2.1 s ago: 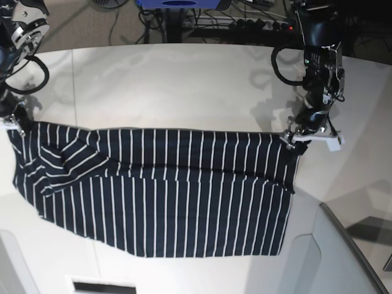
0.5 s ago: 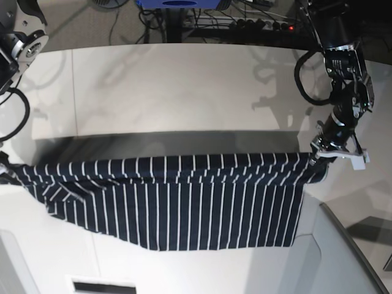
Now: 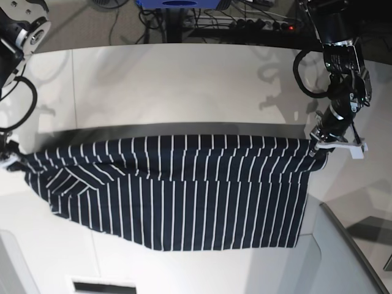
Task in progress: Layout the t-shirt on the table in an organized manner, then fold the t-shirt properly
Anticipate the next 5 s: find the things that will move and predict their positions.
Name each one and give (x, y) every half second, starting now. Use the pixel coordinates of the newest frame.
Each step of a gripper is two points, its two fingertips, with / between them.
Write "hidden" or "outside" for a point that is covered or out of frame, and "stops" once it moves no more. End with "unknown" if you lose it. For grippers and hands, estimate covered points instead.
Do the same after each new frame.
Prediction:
navy striped t-shirt: (177, 188) (181, 198) (183, 168) (180, 154) (182, 138) (182, 129) (176, 123) stops
robot's left gripper: (316, 156)/(316, 157) (328, 169)/(327, 170) (318, 118)/(318, 119) (317, 100)/(316, 101) (321, 85)/(320, 86) (319, 78)/(318, 78) (315, 71)/(314, 71) (315, 70)/(314, 70) (343, 69)/(318, 84) (338, 107)/(336, 108) (313, 101)/(313, 101)
robot's right gripper: (24, 172)/(24, 172) (24, 183)/(23, 183) (34, 137)/(34, 136) (36, 111)/(35, 111) (39, 93)/(39, 93) (41, 82)/(40, 81) (33, 77)/(33, 77) (33, 77)/(32, 77) (25, 83)/(9, 75) (64, 109)/(46, 112) (93, 122)/(76, 132)

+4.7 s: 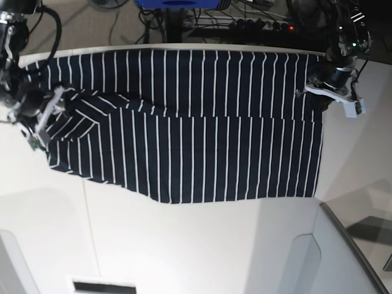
robot's left gripper: (315, 109)/(315, 109) (312, 100)/(312, 100) (312, 101)/(312, 101) (311, 97)/(311, 97) (311, 97)/(311, 97) (312, 97)/(311, 97) (312, 97)/(312, 97) (312, 97)/(312, 97) (312, 97)/(312, 97) (310, 110)/(310, 110) (186, 152)/(186, 152)
robot's right gripper: (82, 118)/(65, 125) (102, 115)/(86, 125) (94, 119)/(94, 119) (103, 130)/(102, 131) (112, 143)/(111, 143) (125, 150)/(125, 151) (130, 157)/(129, 157) (154, 148)/(153, 149) (137, 159)/(119, 171) (76, 175)/(58, 177) (79, 172)/(62, 174)

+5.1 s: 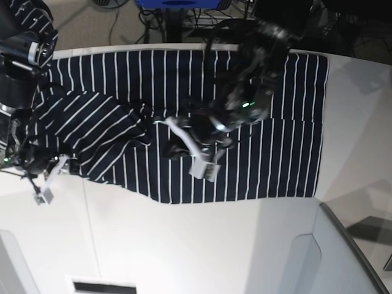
navy striped t-shirt: (176, 123) (176, 123) (177, 123) (180, 120) (182, 118) stops
robot's left gripper: (165, 152)/(164, 152) (146, 127)/(146, 127) (146, 126)/(146, 126) (148, 125)/(148, 125) (148, 126)/(148, 126) (162, 132)/(162, 132) (191, 144)/(191, 144) (284, 130)/(283, 130) (298, 123)/(298, 123) (299, 121)/(299, 121) (298, 117)/(298, 117)
robot's right gripper: (81, 171)/(63, 173) (72, 170)/(72, 170) (70, 160)/(70, 160) (85, 123)/(85, 123) (91, 98)/(90, 99) (69, 136)/(49, 142) (84, 154)/(68, 153) (83, 151)/(81, 151) (79, 167)/(78, 167) (112, 127)/(111, 128) (113, 122)/(94, 130)

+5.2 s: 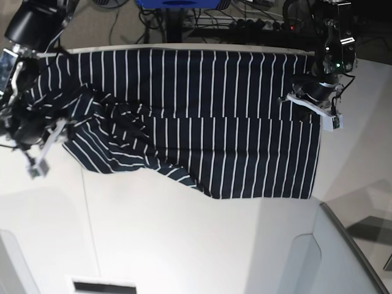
navy striped t-shirt: (183, 118) (183, 118) (183, 118) (182, 119) (182, 121) (176, 124) stops
robot's left gripper: (299, 118)/(299, 118) (299, 117)/(299, 117) (298, 116)/(298, 116) (325, 119)/(325, 119) (344, 113)/(344, 113) (343, 111)/(343, 111) (342, 112)/(342, 112) (342, 111)/(342, 111) (342, 111)/(342, 111) (342, 112)/(342, 112) (341, 107)/(341, 107)
robot's right gripper: (79, 140)/(59, 144) (88, 142)/(72, 139) (82, 145)/(82, 145) (68, 170)/(68, 170) (95, 209)/(95, 209) (115, 208)/(114, 208) (121, 192)/(104, 203) (71, 186)/(54, 193) (70, 178)/(53, 185) (75, 176)/(59, 180) (77, 165)/(62, 169)

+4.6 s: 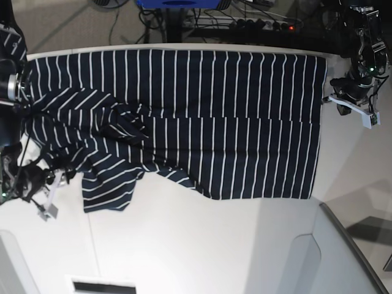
robot's left gripper: (342, 112)/(342, 112) (340, 106)/(340, 106) (342, 113)/(342, 113) (352, 145)/(337, 156) (328, 153)/(311, 159) (311, 168)/(311, 168) (299, 133)/(299, 133) (311, 118)/(290, 117) (342, 141)/(320, 149) (323, 152)/(301, 159) (316, 161)/(315, 162)
robot's right gripper: (76, 174)/(60, 178) (78, 167)/(67, 170) (74, 168)/(73, 168) (76, 179)/(75, 180) stops

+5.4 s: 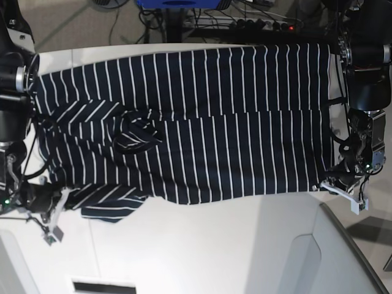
navy striped t-shirt: (182, 129) (184, 149) (183, 148) (184, 147) (184, 146) (173, 136) (171, 136) (176, 139) (174, 137) (171, 134) (167, 130)
robot's left gripper: (332, 189)/(331, 189) (333, 198)/(332, 198) (331, 196)/(330, 196) (328, 195)/(327, 196) (334, 176)/(333, 176) (317, 117)/(316, 117) (296, 100)/(295, 100) (304, 113)/(303, 113) (296, 126)/(295, 126) stops
robot's right gripper: (77, 206)/(76, 206) (69, 231)/(68, 231) (87, 214)/(86, 215) (95, 237)/(93, 238) (85, 212)/(84, 213) (83, 174)/(79, 175) (64, 159)/(53, 160) (71, 132)/(70, 132) (67, 104)/(66, 105) (52, 140)/(48, 141) (84, 193)/(68, 191)

